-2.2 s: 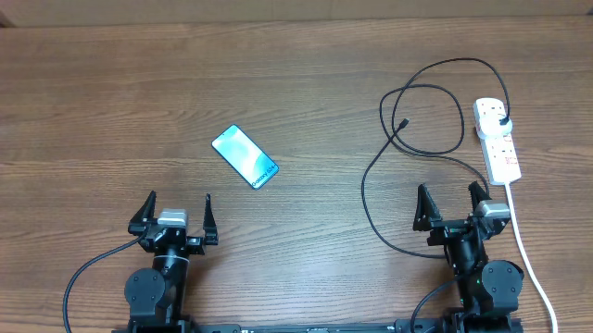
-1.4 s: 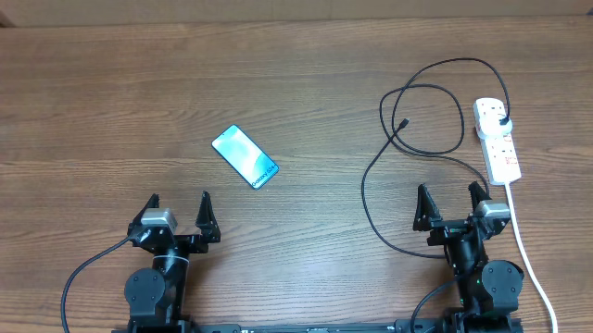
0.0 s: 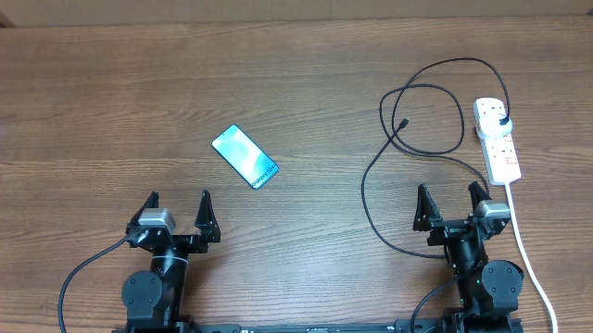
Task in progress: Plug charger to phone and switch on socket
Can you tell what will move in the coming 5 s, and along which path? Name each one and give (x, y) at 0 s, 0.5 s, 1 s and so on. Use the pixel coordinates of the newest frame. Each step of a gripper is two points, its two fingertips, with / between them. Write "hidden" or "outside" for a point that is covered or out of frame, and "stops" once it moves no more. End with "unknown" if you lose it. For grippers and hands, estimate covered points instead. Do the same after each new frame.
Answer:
robot's left gripper: (157, 194)/(205, 192) (158, 198)/(205, 195) (148, 193)/(199, 190) (140, 166)/(193, 158) (166, 151)/(218, 147) (194, 143)/(246, 147) (212, 118)/(262, 124) (222, 128)/(269, 135) (217, 127)/(266, 127) (222, 145)/(267, 138) (218, 148)/(260, 131)

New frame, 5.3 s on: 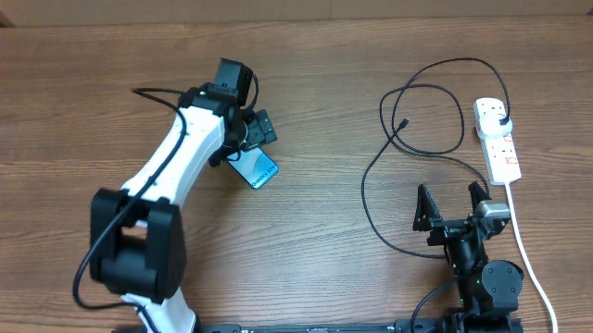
robot's left gripper: (226, 155)/(266, 137) (233, 167)/(268, 143) (233, 171)/(267, 146) (233, 171)/(266, 144) (233, 172)/(263, 143) (222, 170)/(250, 139) (219, 141)/(249, 109) (232, 167)/(263, 143) (227, 171)/(260, 149) (231, 169)/(260, 149) (235, 158)/(262, 143)

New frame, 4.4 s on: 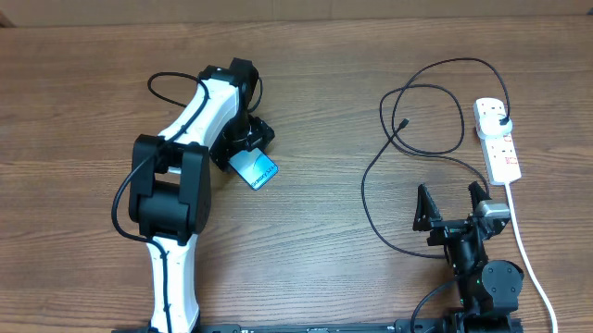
blue-screen smartphone: (246, 157) (247, 151) (248, 146) (248, 146) (247, 146) (247, 148) (251, 148) (271, 148) (293, 143) (304, 140) (305, 139)
robot's left gripper: (229, 170)/(260, 149) (235, 162)/(261, 146) (232, 152)/(269, 138) (230, 157)/(266, 139) (232, 158)/(264, 139) (235, 157)/(261, 141) (239, 160)/(264, 145) (262, 157)/(289, 140) (290, 153)/(312, 130) (297, 150)/(317, 125) (298, 148)/(318, 124)
robot's right gripper: (424, 186)/(471, 184) (424, 186)/(471, 184) (424, 186)/(471, 184) (424, 186)/(471, 184) (424, 186)/(471, 184) (424, 186)/(471, 184) (424, 186)/(471, 184) (424, 186)/(471, 184) (424, 186)/(471, 184) (407, 194)/(422, 193) (411, 190)/(426, 196)

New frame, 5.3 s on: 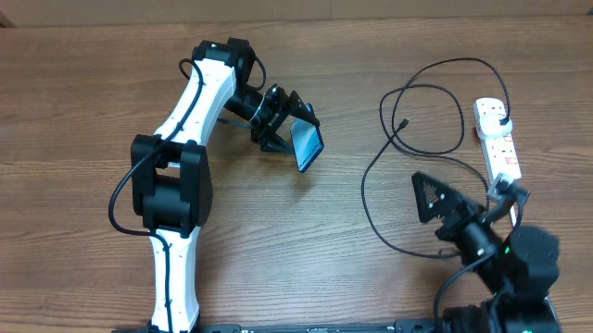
blue-screen smartphone: (306, 138) (306, 137) (307, 136) (307, 136) (307, 136) (305, 137) (351, 132) (415, 126) (394, 132) (359, 140) (301, 152)
robot's left gripper: (298, 148)/(318, 123) (299, 147)/(318, 122) (299, 145)/(318, 121) (299, 145)/(318, 121) (299, 145)/(318, 121) (297, 144)/(316, 119) (279, 140)/(301, 107) (163, 122)/(202, 105) (105, 255)/(155, 225) (225, 165)/(224, 139) (272, 174)/(264, 141)
robot's right gripper: (416, 173)/(439, 184) (324, 163)/(359, 169) (303, 150)/(341, 157) (295, 141)/(324, 145) (299, 138)/(316, 140) (309, 139)/(311, 140) (346, 145)/(347, 145) (440, 130)/(440, 130) (414, 135)/(414, 135) (385, 143)/(385, 143) (313, 155)/(313, 156)

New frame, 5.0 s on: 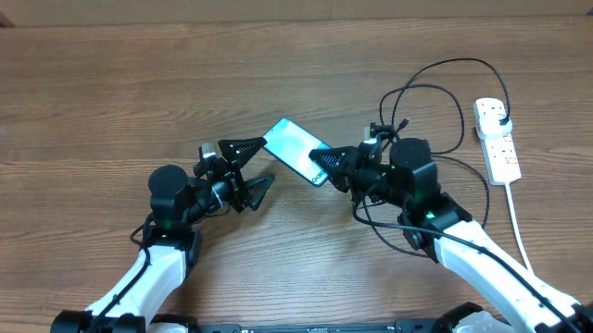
blue-screen smartphone: (301, 152) (284, 168) (282, 175) (280, 181) (278, 188) (270, 168) (275, 163) (280, 158) (280, 159) (279, 154) (267, 126)
robot's left gripper: (272, 174)/(264, 141) (279, 166)/(273, 143) (284, 164)/(281, 153) (285, 169)/(285, 168) (278, 183)/(278, 183) (268, 143)/(268, 143) (278, 152)/(278, 152) (279, 154)/(279, 154) (280, 155)/(280, 154) (281, 155)/(282, 155) (273, 118)/(273, 118)
robot's right gripper: (313, 155)/(313, 156) (296, 172)/(296, 172) (292, 174)/(292, 174) (293, 174)/(297, 185) (313, 167)/(340, 189) (379, 139)/(404, 163) (393, 122)/(408, 136) (389, 131)/(400, 141) (391, 134)/(397, 139) (394, 136)/(394, 136) (384, 125)/(384, 125)

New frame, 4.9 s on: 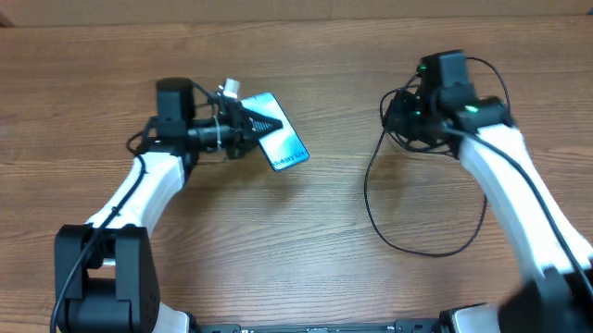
blue-screen smartphone: (274, 131) (263, 115) (279, 118) (289, 123) (288, 123) (288, 123) (288, 122) (290, 123) (291, 124) stops
black charger cable: (425, 151) (421, 162) (414, 165) stops
robot's left gripper: (279, 124)/(279, 124) (270, 100)/(270, 100) (290, 115)/(290, 115) (296, 117)/(296, 117) (296, 118)/(296, 118) (296, 117)/(296, 116) (296, 117)/(296, 117) (296, 119)/(296, 118) (303, 120)/(303, 120) stops
robot's right gripper: (389, 119)/(389, 119) (342, 197)/(342, 197) (311, 201)/(311, 201) (312, 193)/(312, 193) (309, 195)/(309, 195) (308, 193)/(308, 193) (306, 193)/(306, 193) (304, 192)/(304, 192) (304, 193)/(304, 193) (308, 189)/(308, 189) (303, 174)/(308, 172)

